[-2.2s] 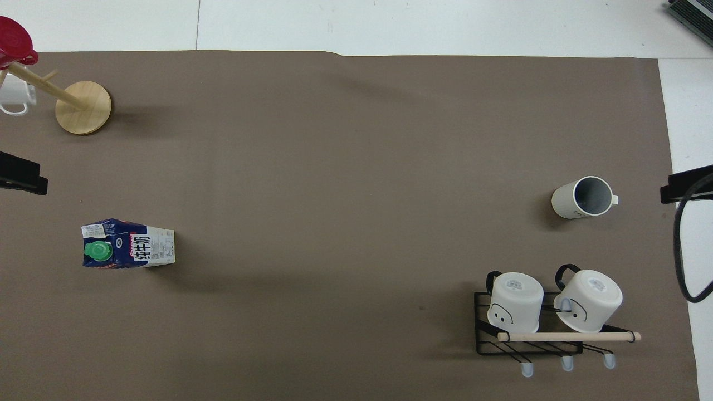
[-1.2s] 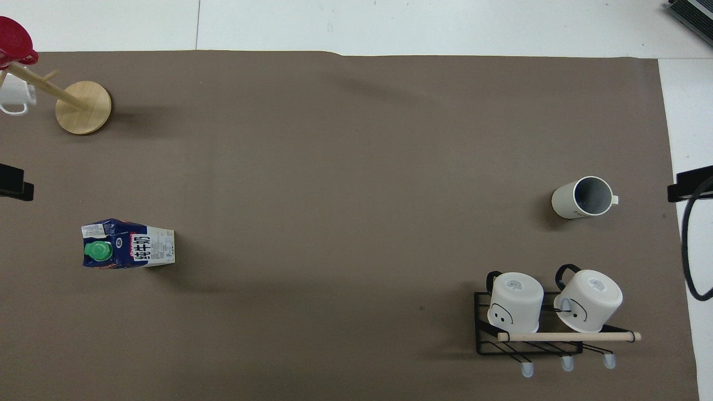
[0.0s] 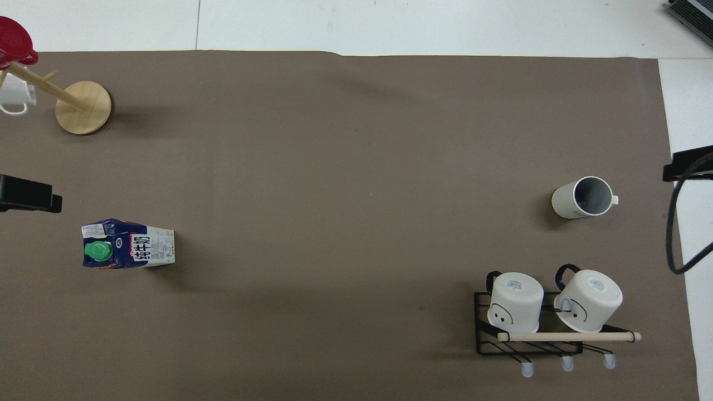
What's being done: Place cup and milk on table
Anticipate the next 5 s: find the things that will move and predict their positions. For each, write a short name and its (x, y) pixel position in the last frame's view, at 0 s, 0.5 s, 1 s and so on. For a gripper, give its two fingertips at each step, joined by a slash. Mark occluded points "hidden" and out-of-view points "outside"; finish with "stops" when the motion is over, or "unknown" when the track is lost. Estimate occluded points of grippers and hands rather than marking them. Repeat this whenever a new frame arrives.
white cup with grey inside: (584, 197) (584, 197) (584, 197) (584, 197) (584, 197) (584, 197) (579, 194) (562, 189) (479, 201) hidden hidden
robot's right gripper: outside/(666, 172) (681, 186)/(622, 177) (629, 194)/(579, 188) (606, 195)/(562, 188) (595, 203)/(553, 197) (583, 204)/(554, 200) (568, 201)/(566, 201) (554, 186)/(552, 186) (457, 195)/(455, 195) (385, 213)/(383, 213) (350, 235)/(348, 234)

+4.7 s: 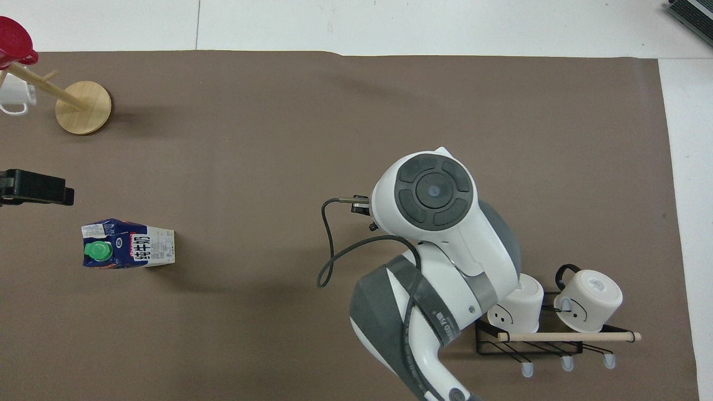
robot's left gripper: (61, 198)/outside (61, 198)/outside (60, 198)/outside (56, 194)/outside (53, 193)/outside (64, 196)/outside (90, 213)/(33, 215) (110, 236)/(57, 238) (126, 241)/(78, 240) (119, 241)/(90, 240) (122, 230)/(96, 230)
robot's right gripper: (370, 221)/(368, 220) (351, 236)/(345, 235) (363, 238)/(333, 235) (405, 218)/(357, 206) (531, 201)/(478, 186) (657, 186)/(597, 173) outside/(654, 166) stops

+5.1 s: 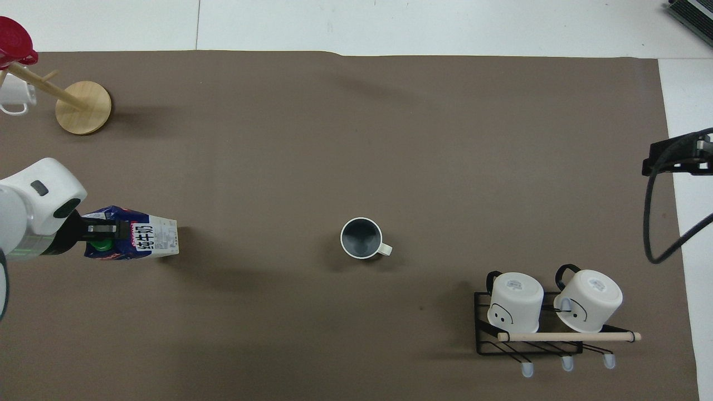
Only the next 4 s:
blue milk carton with green cap: (131, 234) (241, 229) (273, 234) (292, 232) (299, 236) (299, 240) stops
robot's left gripper: (134, 227)/(108, 229) (238, 224)/(213, 227) (271, 227)/(248, 230) (291, 225)/(269, 227) (299, 230)/(275, 231) (302, 235)/(271, 237) (305, 230)/(255, 232) (230, 229)/(170, 232) (113, 230)/(48, 230)

